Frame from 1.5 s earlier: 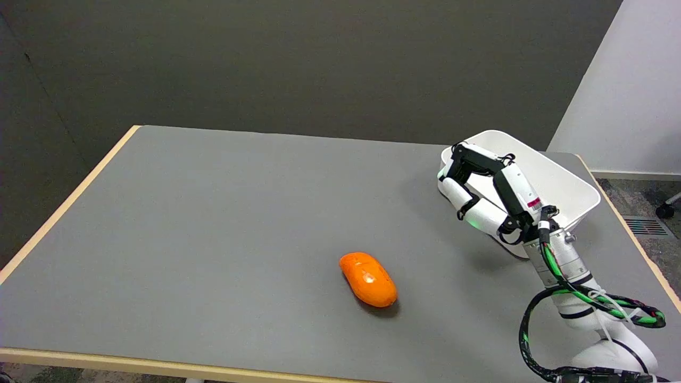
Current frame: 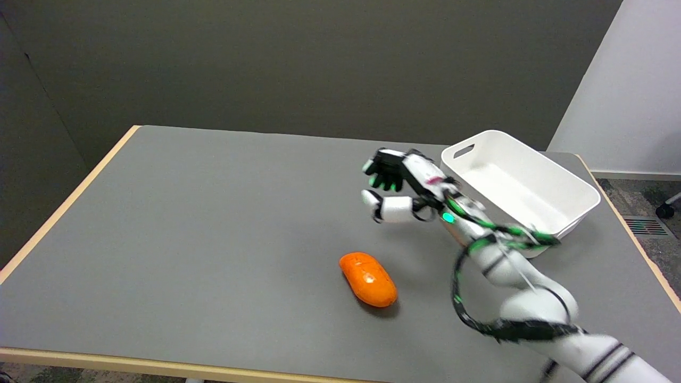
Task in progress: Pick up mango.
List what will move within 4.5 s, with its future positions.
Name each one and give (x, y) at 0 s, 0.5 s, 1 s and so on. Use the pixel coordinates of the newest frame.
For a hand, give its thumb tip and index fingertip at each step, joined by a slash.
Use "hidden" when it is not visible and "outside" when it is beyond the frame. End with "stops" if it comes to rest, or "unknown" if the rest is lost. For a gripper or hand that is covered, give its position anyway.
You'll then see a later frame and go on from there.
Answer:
orange mango: (368, 279) (368, 279) (368, 279) (368, 279) (368, 279) (368, 279) (368, 279) (372, 319) (377, 382) hidden
five-fingered robot hand: (364, 194)/(365, 169) (339, 192)/(339, 166) (351, 217)/(343, 185) (378, 258)/(361, 226) (394, 258)/(360, 226) (390, 264)/(333, 222) (379, 275)/(336, 237) (378, 266)/(364, 230) (377, 209)/(374, 171) (370, 153)/(365, 114)

